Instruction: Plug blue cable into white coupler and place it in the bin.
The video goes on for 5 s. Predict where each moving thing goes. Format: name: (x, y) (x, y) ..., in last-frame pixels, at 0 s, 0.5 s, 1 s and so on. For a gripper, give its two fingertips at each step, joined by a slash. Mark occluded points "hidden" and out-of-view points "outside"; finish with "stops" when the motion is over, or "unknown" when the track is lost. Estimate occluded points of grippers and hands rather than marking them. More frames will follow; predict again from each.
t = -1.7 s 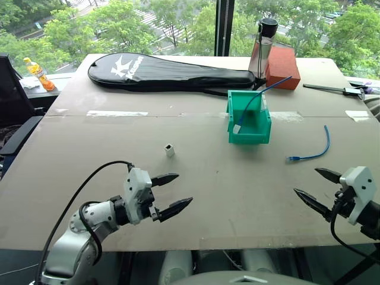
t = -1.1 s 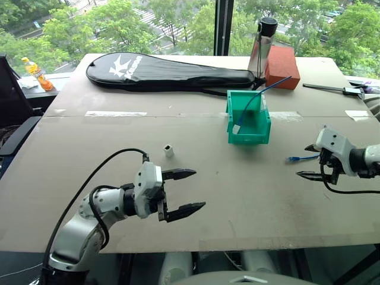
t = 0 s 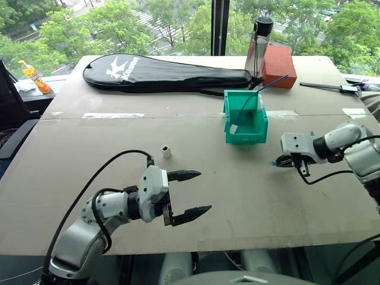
blue network cable: (300, 156) (269, 163) (270, 166) (271, 166) (272, 166) (282, 146) (292, 127) (291, 122) (286, 118) (279, 116) (277, 120)
left gripper: (201, 173)/(211, 206) (193, 170)/(204, 201) (208, 160)/(215, 188) (231, 157)/(236, 183) (240, 169)/(242, 177) (249, 150)/(250, 156) (254, 133)/(255, 140) (231, 131)/(236, 140) (190, 132)/(203, 142) (156, 135)/(176, 147) (166, 143)/(176, 150)
right gripper: (276, 160)/(275, 165) (245, 170)/(245, 177) (272, 163)/(264, 190) (308, 180)/(291, 210) (313, 181)/(292, 209) (288, 175)/(268, 182) (261, 134)/(255, 138) (254, 124)/(252, 128) (251, 125)/(249, 129) (246, 128)/(244, 131) (244, 132)/(243, 135)

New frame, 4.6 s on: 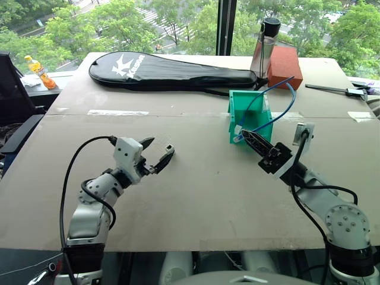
blue network cable: (276, 118) (277, 121) (273, 103) (238, 112) (218, 125) (210, 131) (208, 130) (205, 135) (208, 130) (205, 129) (224, 56)
small white coupler: (169, 151) (169, 150) (206, 159) (229, 164) (229, 166) (228, 166) (227, 166) (227, 166) (226, 165) (225, 164) (245, 109)
left gripper: (154, 138)/(175, 149) (169, 145)/(177, 150) (211, 155)/(214, 161) (233, 161)/(236, 168) (233, 162)/(236, 170) (231, 162)/(235, 170) (230, 162)/(234, 171) (230, 163)/(234, 171) (230, 162)/(233, 170) (229, 160)/(232, 168) (250, 107)/(252, 112)
right gripper: (243, 129)/(242, 133) (245, 132)/(243, 136) (240, 133)/(238, 137) (229, 147)/(228, 152) (226, 156)/(226, 161) (225, 158)/(225, 163) (224, 157)/(224, 163) (223, 159)/(224, 165) (224, 156)/(224, 163) (235, 145)/(230, 162) (293, 140)/(269, 159)

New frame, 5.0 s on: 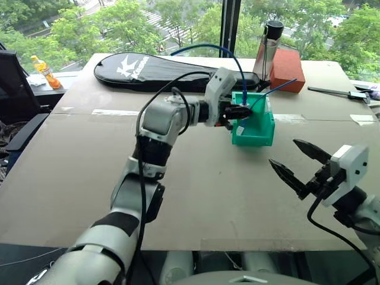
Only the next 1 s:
blue network cable: (224, 56) (246, 102) (243, 101)
small white coupler: (245, 109) (255, 132) (253, 131)
left gripper: (250, 107)/(252, 112) (261, 107)/(268, 115) (228, 110)/(241, 122)
right gripper: (293, 140)/(269, 159) (318, 153)/(288, 166) (327, 142)/(297, 160)

